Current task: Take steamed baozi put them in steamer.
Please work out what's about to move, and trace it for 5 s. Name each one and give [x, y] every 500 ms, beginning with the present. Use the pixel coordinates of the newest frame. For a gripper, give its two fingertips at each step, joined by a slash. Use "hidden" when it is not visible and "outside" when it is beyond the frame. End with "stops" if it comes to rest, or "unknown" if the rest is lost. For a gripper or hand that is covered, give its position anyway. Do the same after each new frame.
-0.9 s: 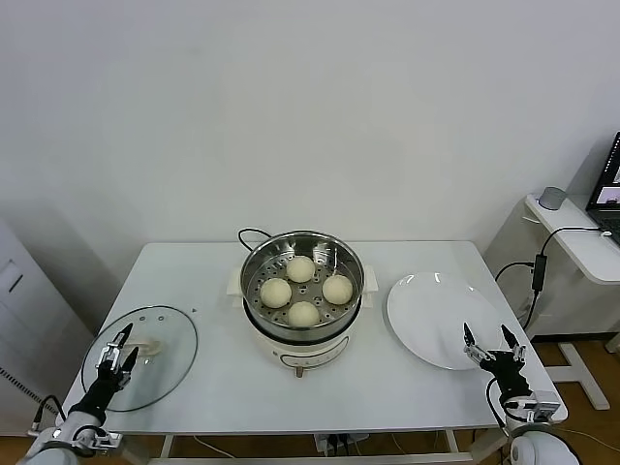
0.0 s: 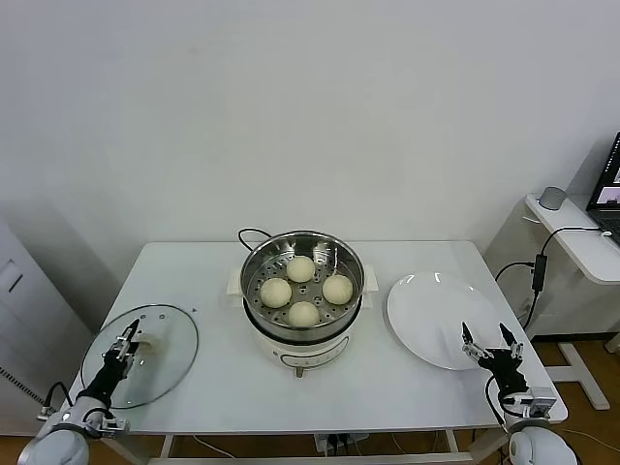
glass lid with white handle: [140, 357] [134, 336] [128, 316] [136, 294] [163, 278] [201, 268] [234, 264] [259, 263] [276, 264] [293, 271] [301, 277]
robot's left gripper: [139, 320]/[142, 333] [132, 317]/[132, 319] [128, 289]/[129, 291] [137, 260]/[137, 262] [158, 244]/[159, 246] [198, 232]/[199, 234] [234, 231]/[235, 233] [259, 228]/[259, 230] [275, 230]/[276, 232] [293, 235]/[293, 237] [304, 243]/[304, 246]
robot's right gripper: [500, 325]/[464, 323] [496, 319]/[461, 317] [497, 318]/[461, 317] [497, 314]/[462, 314] [493, 311]/[458, 311] [490, 308]/[455, 308] stops

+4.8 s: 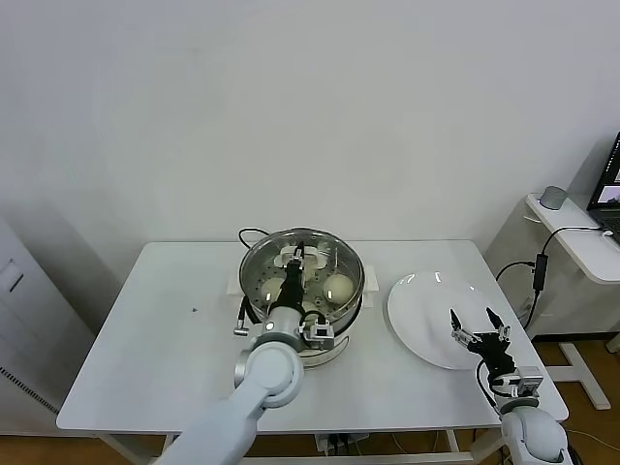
robot's left gripper: [301, 242]/[301, 244] [304, 245]/[304, 247] [306, 246]/[306, 248] [302, 248]/[302, 254] [292, 242]/[302, 267] [244, 215]/[278, 240] [166, 234]/[204, 243] [144, 275]/[179, 278] [143, 289]/[179, 291] [143, 294]/[178, 296] [146, 296]/[181, 297]

